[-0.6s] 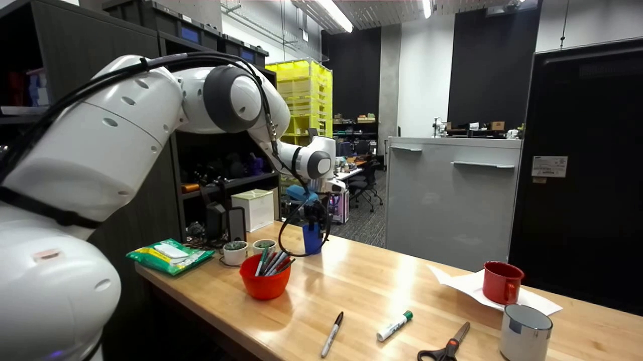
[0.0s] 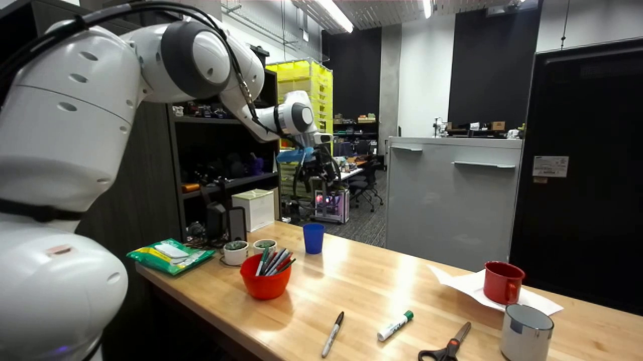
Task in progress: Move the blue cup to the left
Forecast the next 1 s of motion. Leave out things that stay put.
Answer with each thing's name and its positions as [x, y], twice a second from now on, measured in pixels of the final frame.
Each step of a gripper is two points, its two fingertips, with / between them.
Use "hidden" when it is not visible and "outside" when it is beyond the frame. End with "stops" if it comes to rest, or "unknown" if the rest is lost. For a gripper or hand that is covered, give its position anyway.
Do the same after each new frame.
gripper: [329, 192]/[310, 192] [358, 183]/[333, 187] [376, 209]/[348, 210]

